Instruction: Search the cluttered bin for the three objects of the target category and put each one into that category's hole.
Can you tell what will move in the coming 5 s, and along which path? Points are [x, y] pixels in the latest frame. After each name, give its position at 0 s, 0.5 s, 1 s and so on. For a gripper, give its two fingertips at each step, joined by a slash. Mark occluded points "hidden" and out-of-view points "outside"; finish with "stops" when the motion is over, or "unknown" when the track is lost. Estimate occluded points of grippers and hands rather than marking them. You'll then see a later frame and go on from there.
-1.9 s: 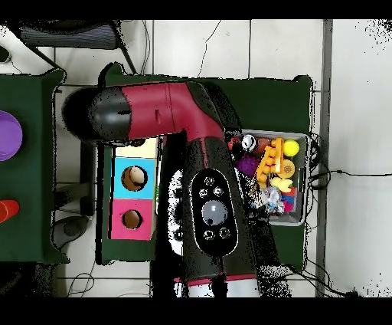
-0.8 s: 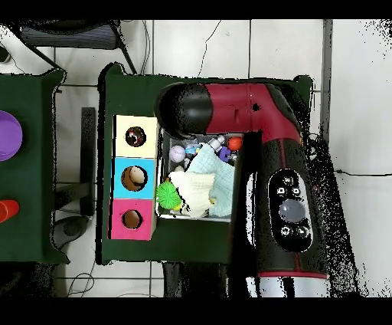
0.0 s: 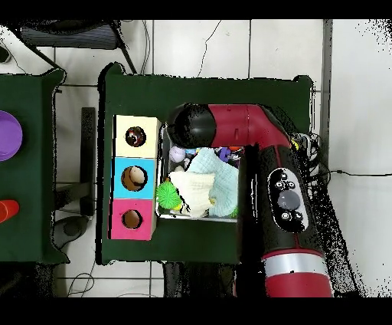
gripper: [194, 115]/[205, 122] [187, 127]/[198, 133] [187, 138]/[198, 144] [194, 139]/[206, 145] [202, 142]/[212, 148] [208, 153]/[218, 158] [209, 157]/[219, 163] [214, 161]/[217, 163] [216, 166]/[216, 166] [216, 168]/[216, 168] [214, 177]/[214, 177]

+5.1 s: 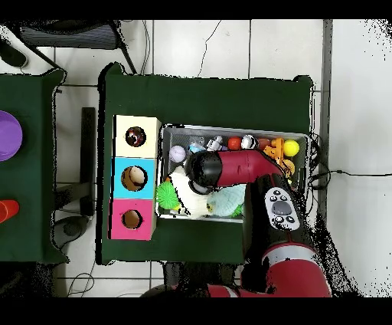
light blue cloth: [216, 188] [215, 196] [214, 199] [214, 199] [213, 199] [212, 196] stops
cream cloth: [192, 193] [188, 203] [187, 207] stops
gripper: [213, 179]/[213, 179] [209, 193]/[209, 193] [205, 194]/[214, 201] [202, 190]/[211, 197] [196, 187]/[206, 195] [191, 187]/[201, 195] [183, 178]/[193, 186] [178, 160]/[188, 168] [167, 152]/[178, 160] [168, 153]/[177, 161] [182, 156]/[190, 165]

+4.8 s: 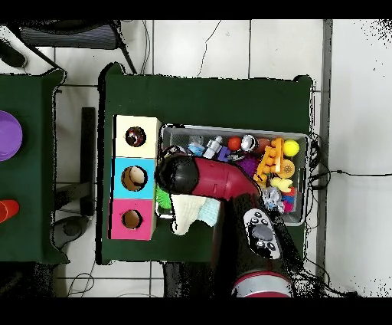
light blue cloth: [211, 196] [211, 196] [209, 195] [205, 192] [202, 191] [202, 190] stops
gripper: [174, 154]/[183, 162] [186, 158]/[193, 167] [182, 169]/[188, 179] [169, 178]/[172, 189] [164, 177]/[167, 188] [176, 177]/[180, 188] [200, 171]/[200, 171] [205, 163]/[205, 163] [219, 178]/[219, 178] [224, 193]/[228, 202] [212, 194]/[216, 205]

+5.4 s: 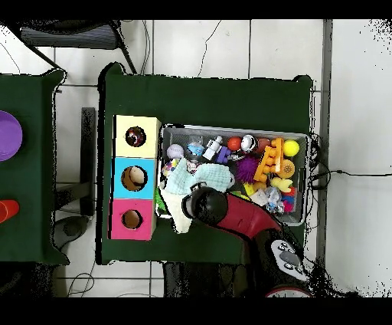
light blue cloth: [199, 185] [195, 184] [192, 184] [195, 181] [220, 170] [244, 159] [252, 153] [251, 154] stops
cream cloth: [178, 207] [175, 207] [173, 207] [175, 207] [188, 202] [194, 200] stops
polka-dot beanbag: [174, 169] [173, 169] [173, 169] [174, 168] [182, 167] [186, 166] stops
gripper: [199, 191]/[203, 202] [194, 196]/[194, 197] [192, 199]/[192, 199] [210, 189]/[210, 189] [240, 174]/[240, 174] [263, 157]/[263, 157] [267, 151]/[269, 155] [256, 146]/[264, 157] [234, 141]/[242, 152] [203, 132]/[212, 142] [194, 138]/[202, 147]

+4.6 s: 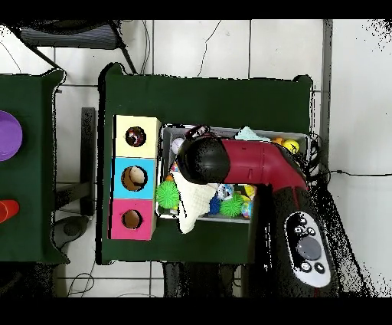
gripper: [202, 132]/[212, 142] [193, 138]/[202, 147] [189, 152]/[197, 161] [186, 160]/[193, 168] [177, 164]/[184, 173] [175, 167]/[180, 173] [177, 169]/[177, 169] [184, 160]/[184, 160] [195, 144]/[195, 144] [190, 133]/[190, 133] [155, 140]/[155, 140]

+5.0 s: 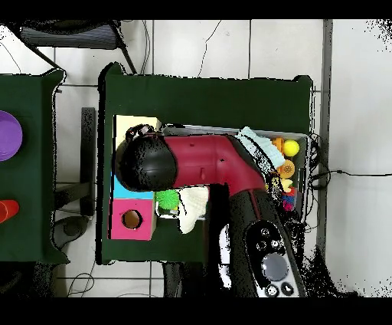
gripper: [155, 140]/[155, 140] [133, 141]/[133, 141] [135, 130]/[135, 130] [141, 123]/[141, 123] [143, 120]/[149, 126] [143, 127]/[153, 135] [143, 129]/[154, 138] [143, 122]/[154, 132] [148, 122]/[152, 125] [152, 125]/[152, 125] [152, 138]/[152, 138]

